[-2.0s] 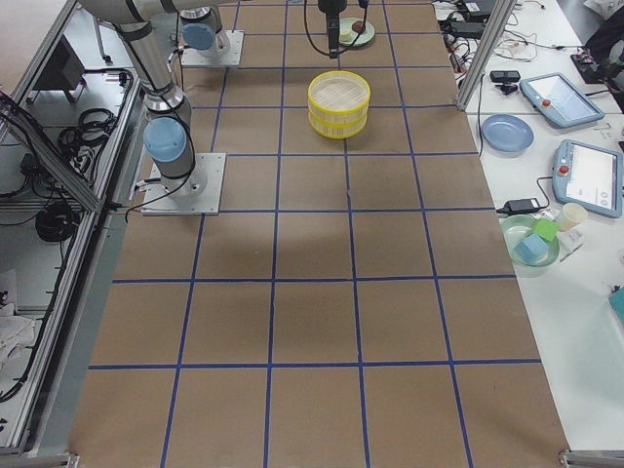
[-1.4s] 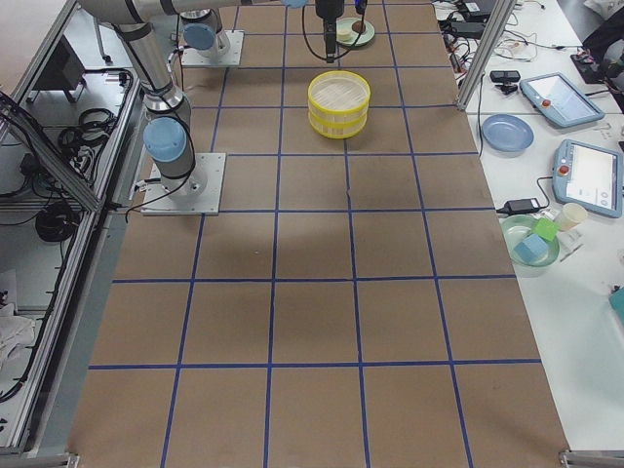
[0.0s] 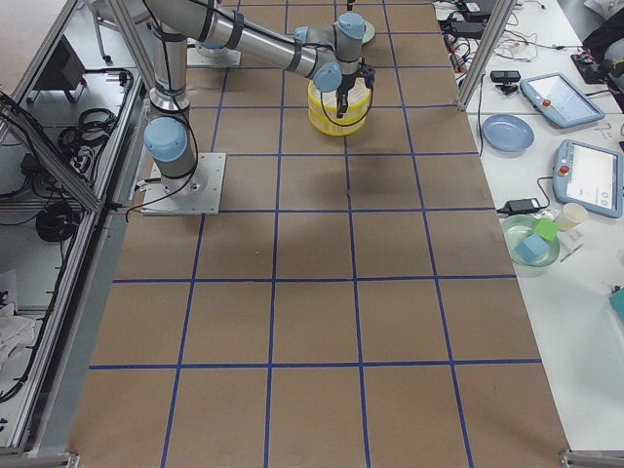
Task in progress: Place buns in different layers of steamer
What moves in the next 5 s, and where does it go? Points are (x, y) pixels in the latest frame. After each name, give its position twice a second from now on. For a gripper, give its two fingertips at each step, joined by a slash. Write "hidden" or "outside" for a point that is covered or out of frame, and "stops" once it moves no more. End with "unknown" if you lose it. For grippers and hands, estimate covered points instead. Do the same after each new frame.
yellow steamer layer: (338, 97) (344, 96) (350, 95) (346, 116) (343, 134) (343, 124) (342, 118) (342, 120) (342, 121) (345, 113) (347, 103)
left gripper: (340, 117)/(340, 110) (348, 118)/(348, 113) (355, 120)/(355, 116) (354, 141)/(354, 137) (354, 159)/(354, 155) (352, 152)/(352, 148) (351, 148)/(351, 144) (351, 148)/(351, 144) (351, 149)/(351, 145) (351, 140)/(351, 136) (352, 129)/(352, 125)
right gripper: outside outside outside outside (349, 34)/(349, 27) (361, 27)/(361, 21) (363, 33)/(363, 28) (350, 61)/(350, 55) (336, 88)/(336, 83) (349, 70)/(349, 64) (366, 45)/(366, 39)

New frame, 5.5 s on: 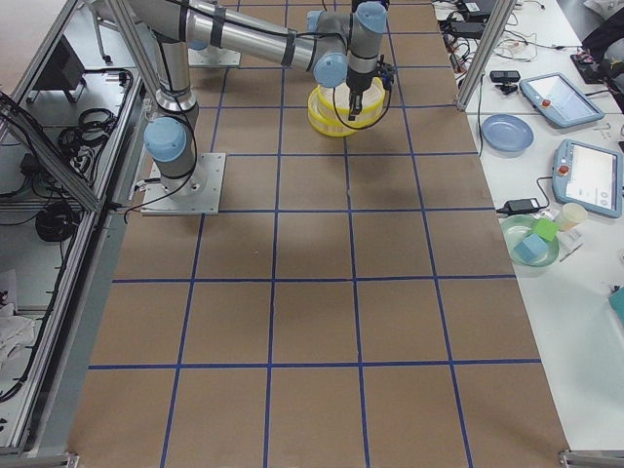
yellow steamer layer: (350, 95) (345, 95) (341, 96) (339, 97) (340, 96) (342, 95) (341, 96) stops
left gripper: (352, 119)/(352, 115) (347, 117)/(347, 113) (342, 116)/(342, 112) (339, 115)/(339, 111) (342, 115)/(342, 111) (345, 115)/(345, 111) (343, 116)/(343, 111) (343, 115)/(343, 109) (345, 108)/(345, 101) (346, 100)/(346, 93) (346, 91)/(346, 84)
right gripper: (381, 22)/(381, 17) (372, 24)/(372, 18) (362, 26)/(362, 20) (356, 27)/(356, 21) (358, 26)/(358, 21) (359, 26)/(359, 21) (363, 22)/(363, 18) (363, 23)/(363, 18) (352, 34)/(352, 29) (345, 44)/(345, 39) (339, 55)/(339, 49)

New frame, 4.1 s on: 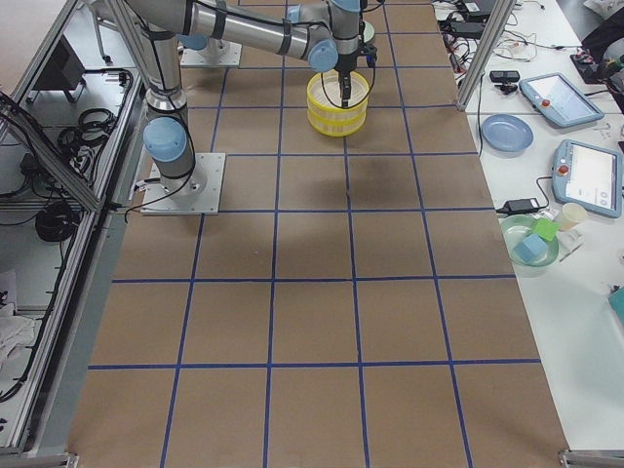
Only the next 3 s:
left gripper: (345, 107)/(345, 100) (346, 99)/(346, 92) (346, 90)/(346, 83) (347, 82)/(347, 75) stops
right gripper: (351, 35)/(351, 30) (345, 46)/(345, 40) (338, 56)/(338, 51) (332, 66)/(332, 61) outside outside outside

